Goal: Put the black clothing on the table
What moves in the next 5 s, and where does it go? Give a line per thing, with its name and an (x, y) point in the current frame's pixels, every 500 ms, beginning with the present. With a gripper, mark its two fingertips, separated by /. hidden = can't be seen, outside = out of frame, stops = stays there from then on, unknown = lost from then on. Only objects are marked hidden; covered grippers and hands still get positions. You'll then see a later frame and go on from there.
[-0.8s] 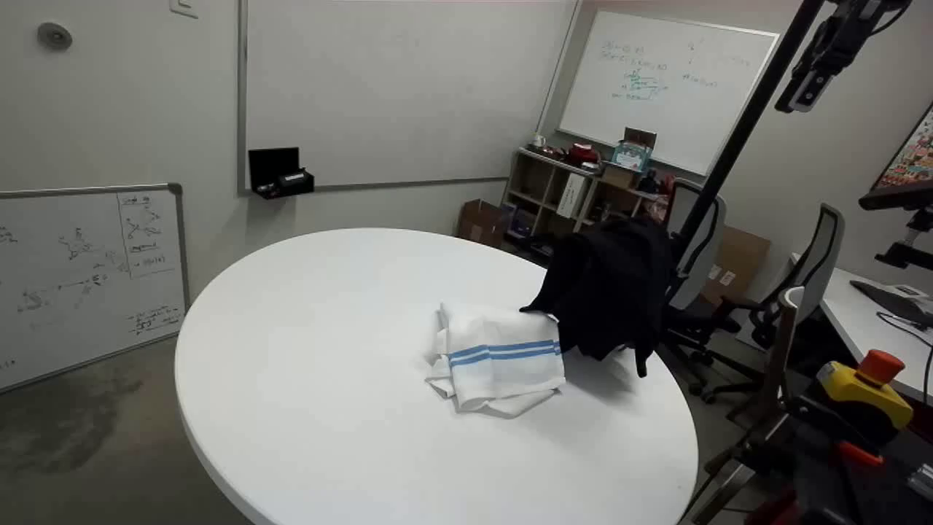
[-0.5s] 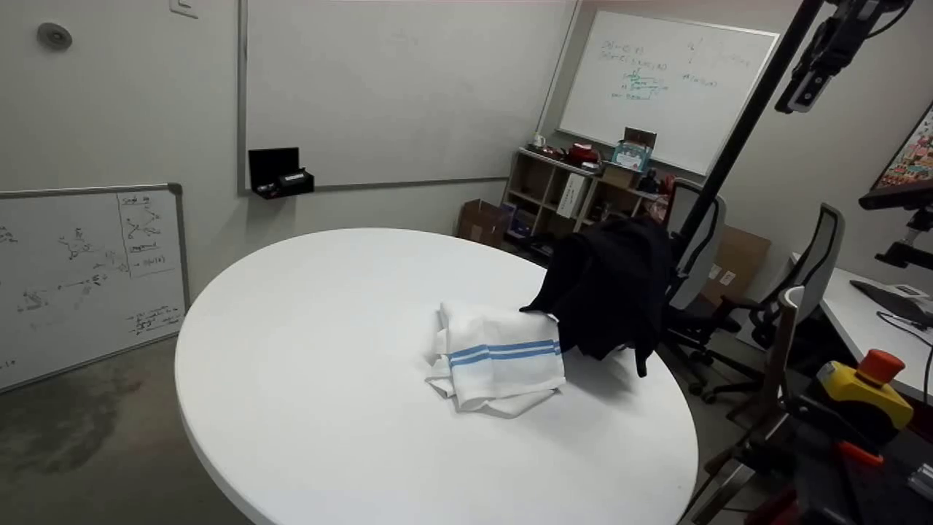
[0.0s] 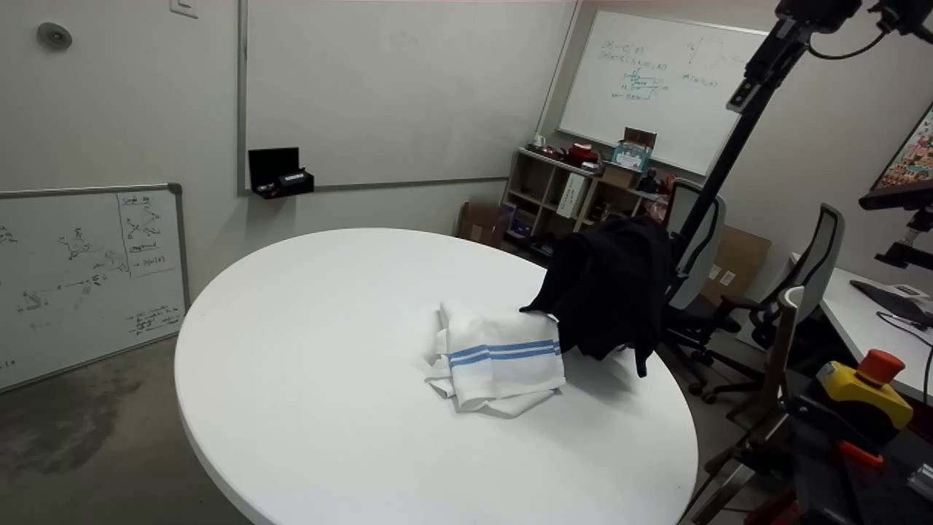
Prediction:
black clothing: (609, 289) (609, 289) (609, 289) (609, 289) (609, 289) (610, 289) (611, 289) (614, 283) (621, 261) (636, 226) (657, 187)
gripper: (742, 115)/(731, 112) (696, 146)/(669, 142) (667, 181)/(637, 180) (660, 207)/(630, 209) (661, 224)/(632, 228) (655, 232)/(635, 235) (646, 236)/(643, 237) (645, 233)/(643, 233) (651, 173)/(649, 173) (677, 85)/(676, 83) (720, 14)/(721, 11)

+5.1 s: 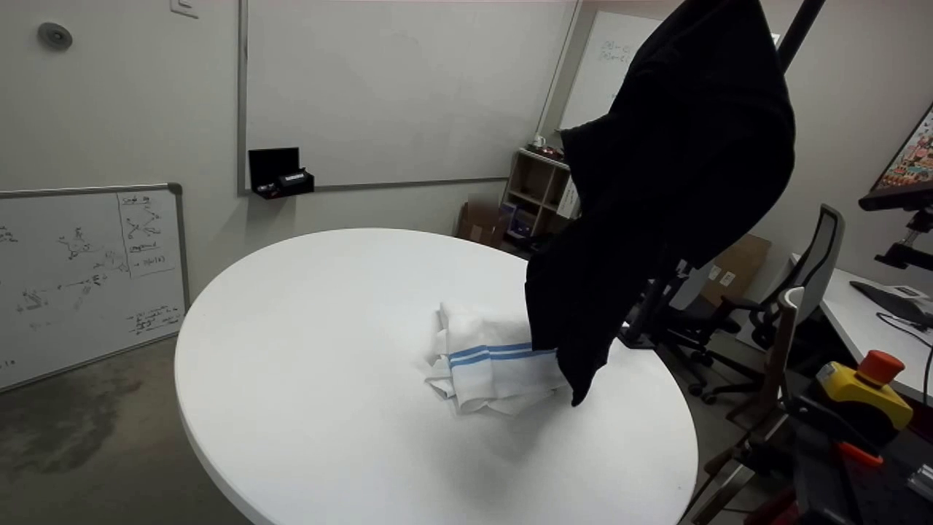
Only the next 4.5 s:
black clothing: (663, 176) (697, 189) (736, 190) (748, 221) (749, 211) (629, 261) (564, 301) (531, 360) (525, 426) (525, 426)
gripper: (729, 5)/(731, 1) outside outside outside outside (686, 72)/(690, 71) (610, 139)/(612, 140) (600, 190)/(605, 198) (606, 193)/(616, 212) (634, 179)/(648, 194)

